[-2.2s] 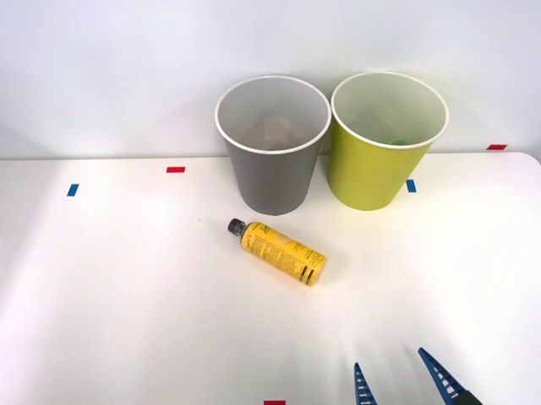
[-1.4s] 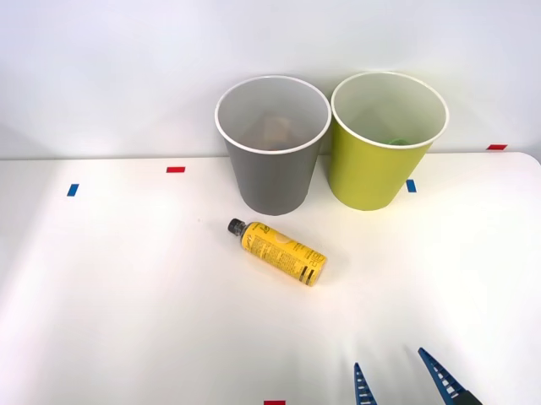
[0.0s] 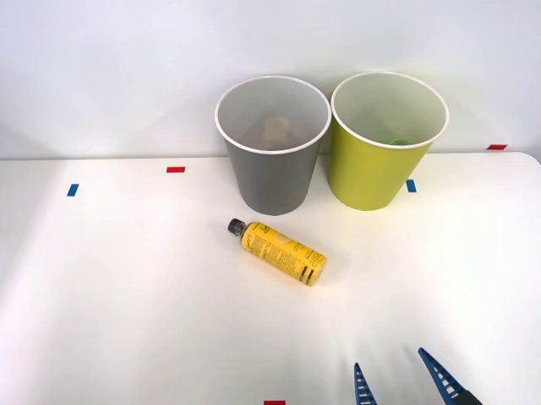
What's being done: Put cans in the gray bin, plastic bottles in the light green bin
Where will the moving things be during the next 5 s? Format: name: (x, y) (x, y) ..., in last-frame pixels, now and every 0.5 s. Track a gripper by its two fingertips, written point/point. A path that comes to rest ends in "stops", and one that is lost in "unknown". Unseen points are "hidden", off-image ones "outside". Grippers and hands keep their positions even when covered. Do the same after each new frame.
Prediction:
robot's right gripper: (360, 367)/(419, 353) (360, 367)/(419, 353) (360, 367)/(419, 353) (360, 367)/(419, 353) (360, 367)/(419, 353) (360, 367)/(419, 353) (360, 367)/(419, 353) (353, 372)/(412, 357) (349, 347)/(406, 329) (314, 310)/(365, 281) (303, 292)/(351, 260)

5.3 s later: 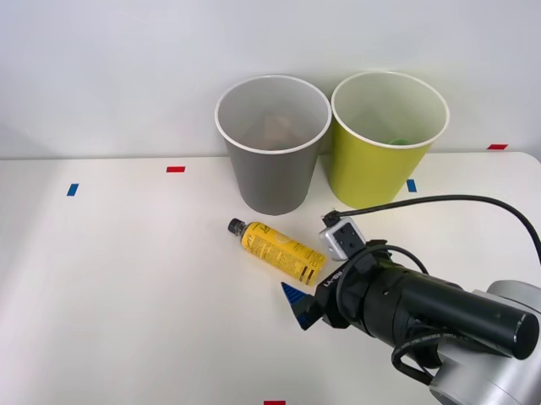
robot's right gripper: (289, 284)/(334, 249) (269, 278)/(311, 241) (253, 261)/(289, 224) (243, 252)/(278, 217) (238, 252)/(273, 218) (243, 254)/(278, 220) (243, 257)/(278, 224) (240, 260)/(276, 227) (240, 259)/(276, 226) (239, 262)/(275, 230) (238, 260)/(270, 230)

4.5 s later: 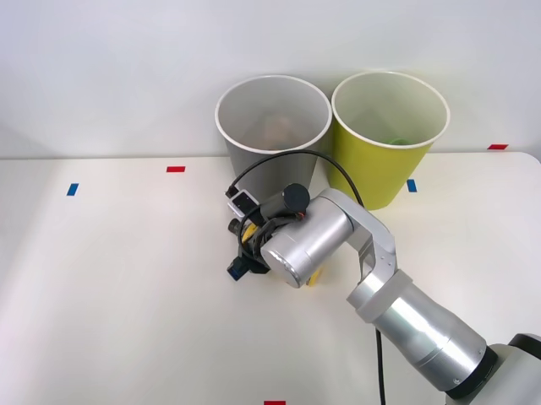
yellow plastic bottle: (278, 251) (278, 252) (281, 258) (283, 246) (305, 187) (327, 127) (355, 73) (424, 49) (432, 46) (407, 45) (381, 78)
robot's right gripper: (239, 262)/(274, 230) (240, 259)/(269, 231) (258, 250)/(264, 244) (255, 241)/(261, 234) (239, 210)/(247, 203) (243, 126)/(253, 121) (337, 33)/(348, 32) outside (427, 8)/(437, 9) (400, 8)/(408, 9) (384, 12)/(406, 14)

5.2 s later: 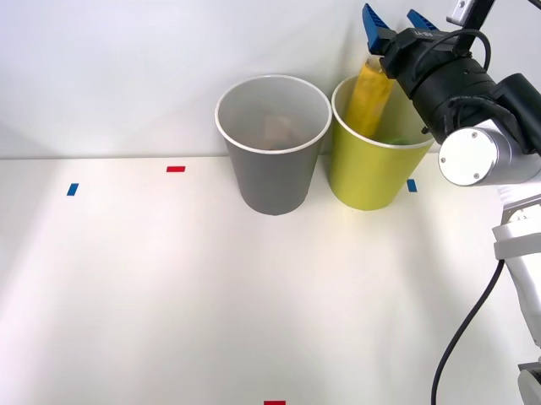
yellow plastic bottle: (370, 94) (366, 130) stops
robot's right gripper: (371, 8)/(409, 13) (370, 23)/(423, 22) (399, 100)/(456, 91) (436, 172)/(492, 171) (414, 232)/(464, 240) (421, 247)/(470, 263) (415, 250)/(468, 262) (406, 282)/(463, 285) (394, 327)/(458, 324) (367, 357)/(430, 351) (364, 363)/(427, 355)

